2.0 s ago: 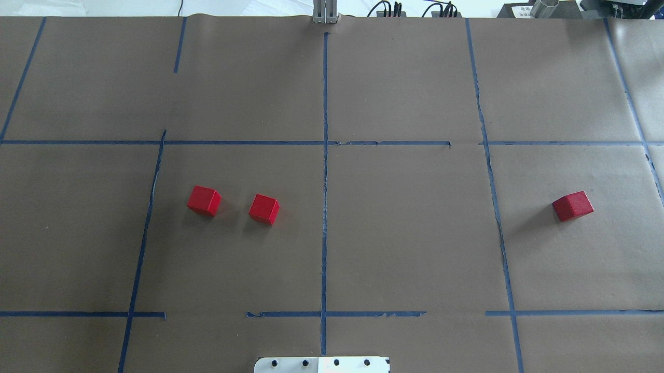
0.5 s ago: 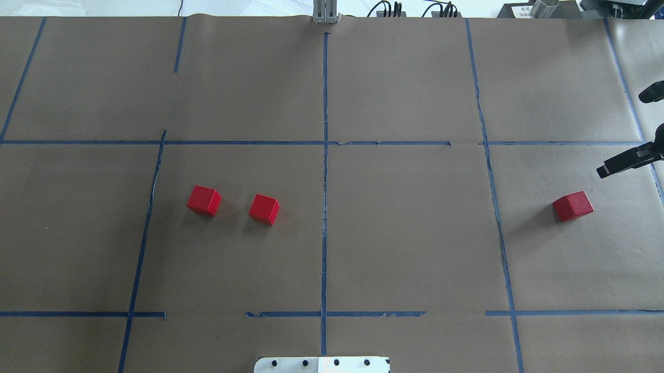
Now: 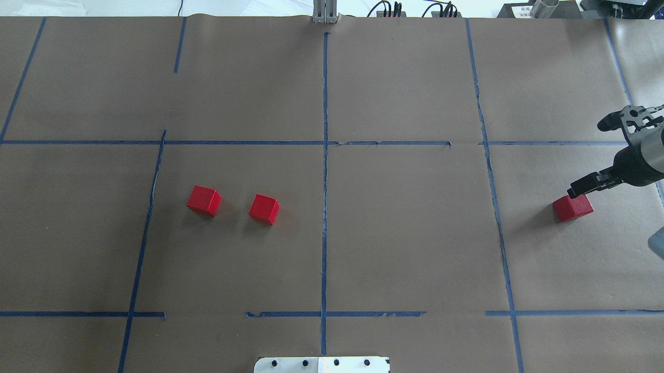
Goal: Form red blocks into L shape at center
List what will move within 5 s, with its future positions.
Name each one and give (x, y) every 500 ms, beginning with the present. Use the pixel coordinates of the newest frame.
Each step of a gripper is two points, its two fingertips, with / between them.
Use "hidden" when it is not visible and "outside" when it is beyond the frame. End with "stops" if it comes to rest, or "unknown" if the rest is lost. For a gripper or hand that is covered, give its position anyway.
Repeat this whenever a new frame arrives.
red block: (573, 206) (572, 206) (571, 205) (516, 204) (433, 203) (351, 201) (328, 217) (320, 222) stops
robot's right gripper: (569, 195)/(603, 185) (561, 212)/(594, 201) (558, 218)/(586, 209) (539, 204)/(559, 198) (433, 189)/(456, 186) (339, 208)/(362, 208) (315, 226)/(338, 226) (308, 231)/(331, 231) (304, 231)/(332, 230) (307, 183)/(347, 185) (392, 111)/(431, 112)

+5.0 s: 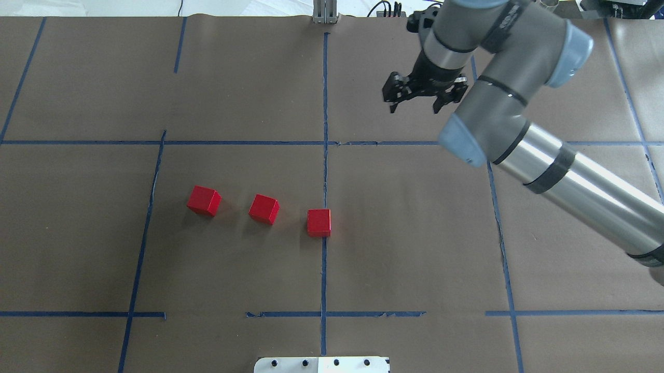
red block: (265, 209) (265, 209) (265, 209) (265, 209) (265, 209) (265, 209) (265, 209) (266, 208) (280, 199) (306, 190) (316, 196)
robot's left gripper: outside outside outside/(9, 137) (105, 156)/(145, 163) (204, 178)/(244, 184) (235, 195)/(273, 200) (250, 203)/(287, 207) (256, 206)/(283, 209) (269, 197)/(291, 198) (299, 187)/(321, 185) (307, 196)/(329, 193)
robot's right gripper: (392, 111)/(431, 112) (539, 81)/(574, 74) outside outside outside stops

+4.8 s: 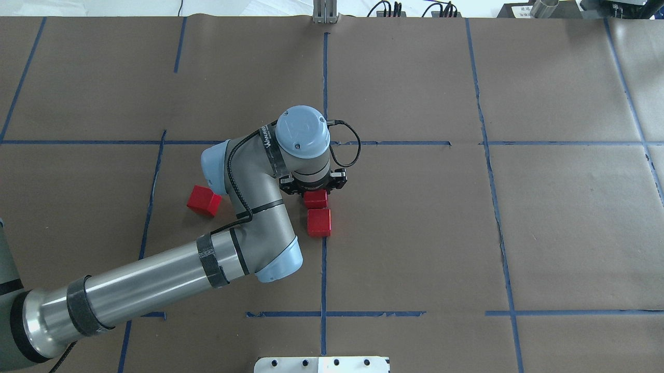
robot's left gripper: (305, 194)/(327, 191) (308, 197)/(330, 195) (309, 198)/(331, 196) (310, 201)/(332, 198) (310, 201)/(332, 198) (307, 201)/(333, 198) (301, 197)/(339, 194) (262, 182)/(302, 184) (201, 175)/(240, 184) (188, 179)/(225, 189) (184, 185)/(221, 194)

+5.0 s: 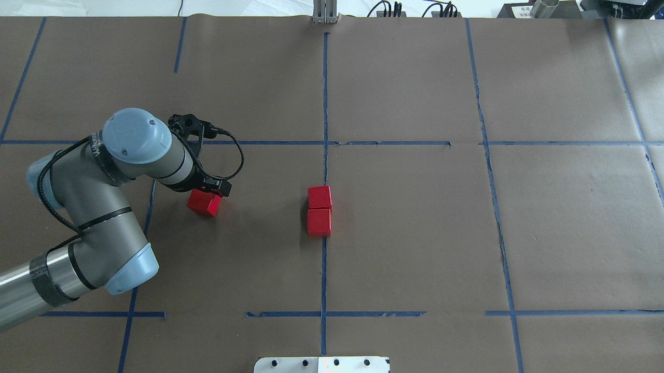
red block: (204, 201) (204, 201) (202, 202) (221, 195) (239, 188) (257, 180) (272, 189) (286, 198) (296, 204) stops
robot's left gripper: (184, 185)/(221, 194) (187, 189)/(219, 196) (194, 192)/(217, 197) (203, 188)/(227, 188) (212, 184)/(232, 169) (244, 194)/(249, 171) (273, 204)/(274, 182) (285, 218)/(286, 196) (287, 219)/(288, 196) (287, 220)/(289, 194) (283, 222)/(289, 185)

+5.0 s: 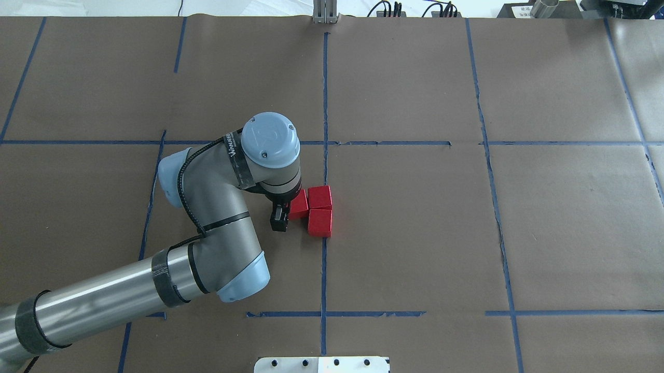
robot's left gripper: (283, 222)/(289, 185) (242, 220)/(263, 183) (160, 203)/(202, 180) (51, 162)/(101, 164) outside outside outside outside stops

